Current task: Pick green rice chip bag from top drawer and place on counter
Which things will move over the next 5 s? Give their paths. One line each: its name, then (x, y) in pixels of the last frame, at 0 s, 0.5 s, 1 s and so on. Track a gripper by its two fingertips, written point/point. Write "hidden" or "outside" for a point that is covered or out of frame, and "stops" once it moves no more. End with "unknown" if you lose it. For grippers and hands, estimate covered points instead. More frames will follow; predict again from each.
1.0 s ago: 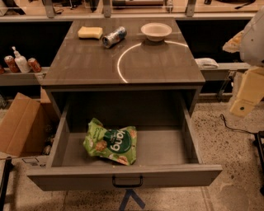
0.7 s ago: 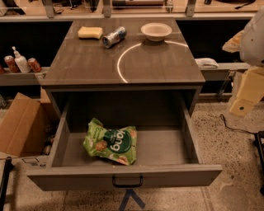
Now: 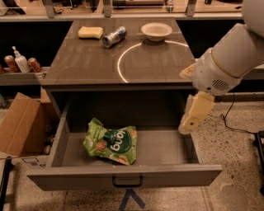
green rice chip bag: (111, 143) (111, 143) (111, 143) (111, 143) (111, 143) (111, 143) (111, 143) (111, 143) (111, 143) (111, 141) (113, 136)
robot gripper: (182, 131)/(180, 75) (160, 139)/(159, 87) (151, 143)/(151, 93) (140, 146)/(143, 98) (128, 146)/(135, 102) (117, 147)/(127, 107) (106, 152)/(115, 113) (99, 156)/(109, 120) (96, 158)/(107, 123) (97, 150)/(103, 132) (101, 140)/(104, 130)

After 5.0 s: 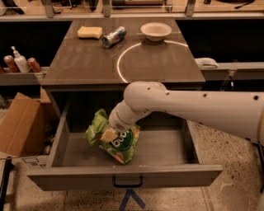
green rice chip bag: (113, 136) (123, 123) (139, 111) (142, 108) (153, 91) (159, 68) (158, 60) (153, 60) (148, 60) (148, 60) (146, 61)
robot gripper: (101, 140)/(104, 130) (114, 125)/(117, 116) (132, 113)/(134, 104) (135, 110)/(137, 101) (146, 94)/(148, 84) (150, 69)/(152, 61) (148, 60)/(151, 52) (142, 58)/(146, 51) (137, 56)/(141, 49) (136, 59)/(143, 46) (136, 64)/(147, 38)

